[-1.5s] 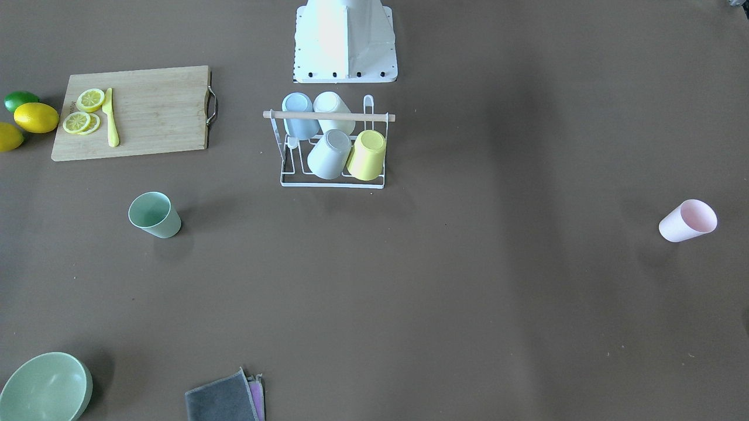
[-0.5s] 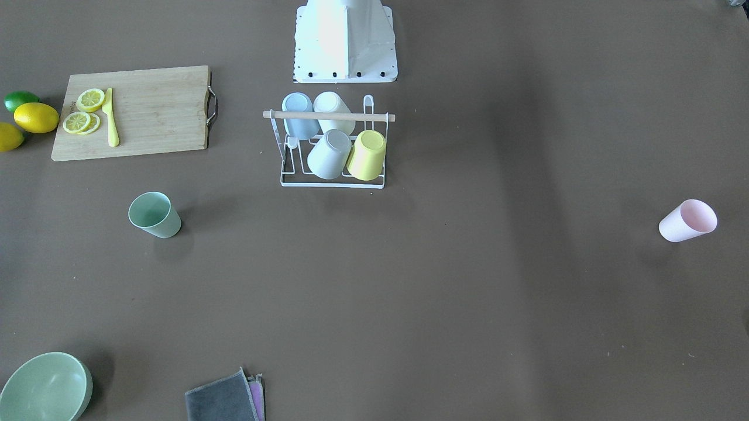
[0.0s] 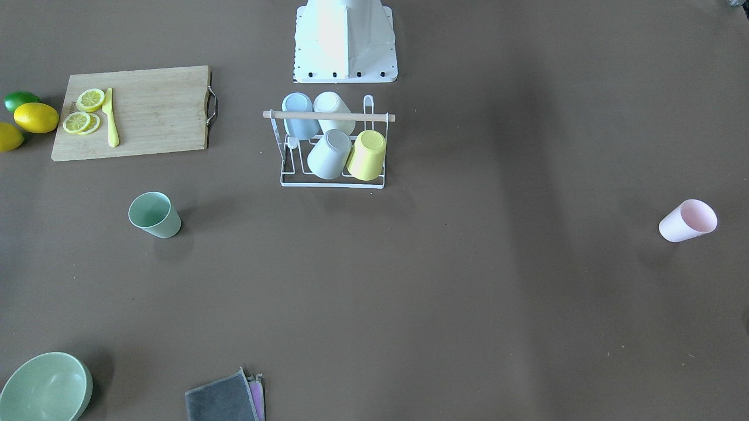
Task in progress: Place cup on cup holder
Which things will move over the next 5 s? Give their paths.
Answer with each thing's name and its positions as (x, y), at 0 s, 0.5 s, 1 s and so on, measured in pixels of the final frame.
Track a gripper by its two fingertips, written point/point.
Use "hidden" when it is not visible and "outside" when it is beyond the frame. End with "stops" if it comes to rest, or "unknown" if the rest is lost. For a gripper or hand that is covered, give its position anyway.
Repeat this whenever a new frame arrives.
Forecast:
robot's left gripper: outside outside/(734, 124) outside/(734, 130) outside/(731, 143) outside/(702, 162) (722, 203)/(676, 180) (725, 229)/(688, 197) (704, 230)/(679, 193) (691, 234)/(675, 195) (688, 238)/(675, 199) (686, 242)/(673, 205)
robot's right gripper: outside outside outside outside outside outside outside (22, 161)/outside (112, 146)/(58, 164) (129, 150)/(77, 171) (152, 193)/(104, 219)

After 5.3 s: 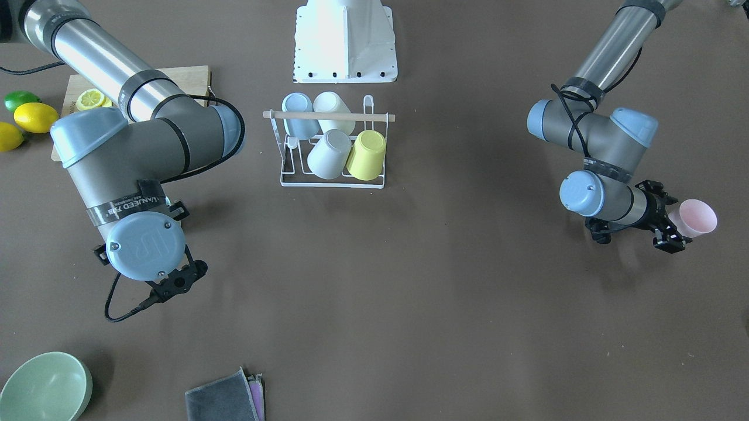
green cup: hidden hidden hidden (154, 215) (152, 216) (150, 216) (149, 215) (148, 213) (137, 206) (143, 216) (156, 229)
pink cup: (688, 220) (691, 218) (694, 215) (696, 213) (700, 215) (703, 217) (706, 219) (706, 223) (706, 226) (683, 217) (654, 204)
robot's left gripper: (688, 240)/(676, 203) (694, 236)/(681, 201) (700, 233)/(687, 199) (703, 232)/(690, 198) (708, 234)/(694, 200) (710, 236)/(696, 204) (718, 238)/(704, 209) (716, 240)/(703, 215) (720, 243)/(702, 218) (707, 232)/(688, 206) (692, 206)/(671, 179)
robot's right gripper: (165, 213)/(119, 240) (174, 213)/(131, 239) (179, 214)/(137, 239) (183, 211)/(142, 236) (177, 207)/(138, 233) (167, 204)/(129, 230) (169, 201)/(135, 226) (165, 198)/(139, 220) (155, 191)/(130, 215) (155, 190)/(129, 215) (173, 212)/(148, 242)

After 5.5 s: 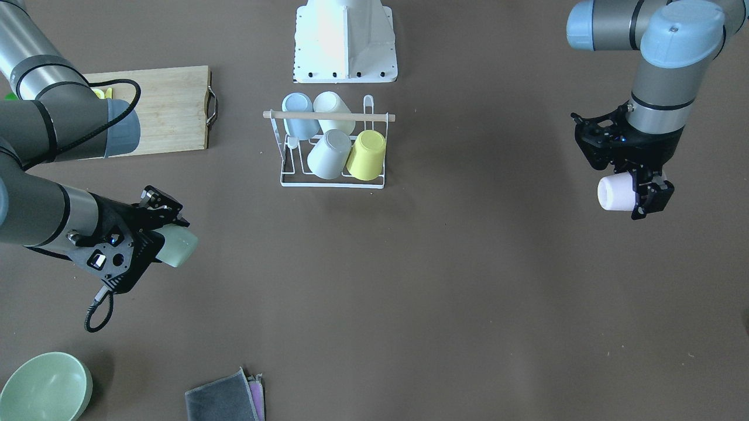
green cup: (167, 242) (176, 239) (185, 236) (194, 233) (237, 202) (277, 172) (283, 157) (290, 142) (293, 132) stops
pink cup: (627, 192) (587, 176) (546, 160) (506, 144) (455, 82) (407, 27) (394, 42) (381, 58) (371, 70) (369, 77) (367, 84)
robot's left gripper: (638, 217)/(622, 191) (610, 225)/(591, 200) (573, 222)/(557, 197) (500, 170)/(490, 144) (429, 82)/(428, 57) (388, 40)/(390, 20) (365, 57)/(367, 38) (359, 77)/(361, 61) (354, 82)/(357, 66) (351, 88)/(354, 71) (351, 96)/(353, 79)
robot's right gripper: (186, 225)/(163, 256) (203, 225)/(180, 259) (207, 220)/(184, 257) (218, 218)/(195, 256) (274, 203)/(254, 239) (298, 158)/(281, 193) (305, 130)/(289, 164) (309, 131)/(294, 161) (313, 125)/(299, 153) stops

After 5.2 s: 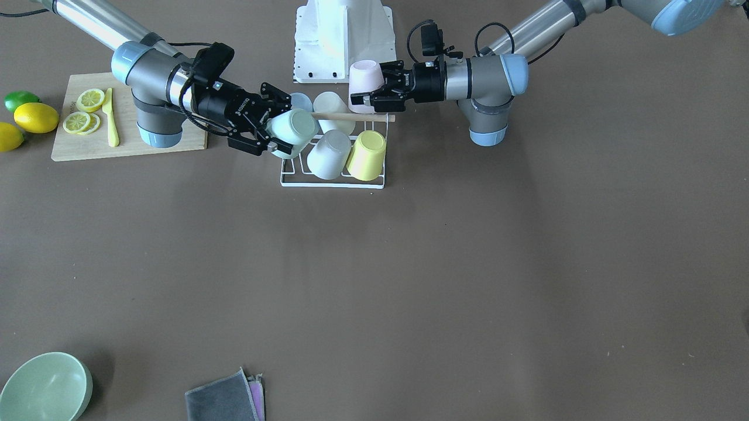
green cup: (291, 132) (292, 138) (292, 143) stops
pink cup: (366, 87) (367, 95) (367, 104) (367, 110) stops
robot's left gripper: (351, 99)/(353, 81) (352, 101)/(354, 84) (355, 104)/(358, 81) (355, 103)/(358, 80) (350, 105)/(353, 80) (370, 129)/(367, 100) (424, 178)/(412, 146) (517, 211)/(492, 180) (648, 207)/(604, 185) outside/(719, 163) outside
robot's right gripper: (310, 125)/(295, 151) (311, 127)/(297, 152) (308, 124)/(291, 155) (303, 124)/(283, 158) (258, 148)/(240, 187) (176, 173)/(156, 217) (97, 208)/(63, 249) (30, 232)/outside outside outside outside

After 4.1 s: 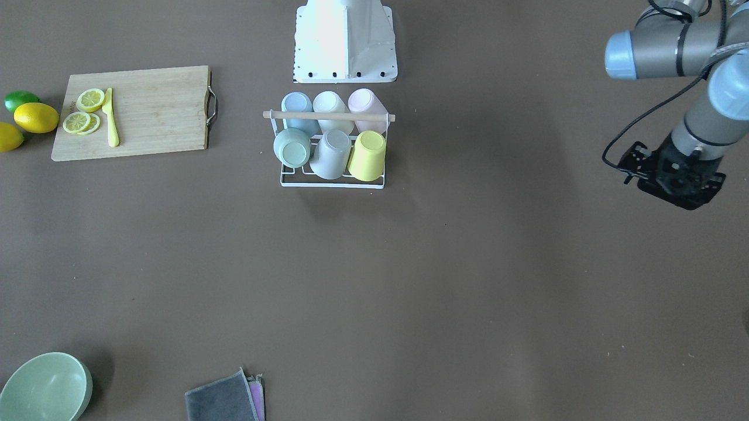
robot's left gripper: (670, 203)/(624, 182) outside/(737, 155) outside outside outside outside outside stops

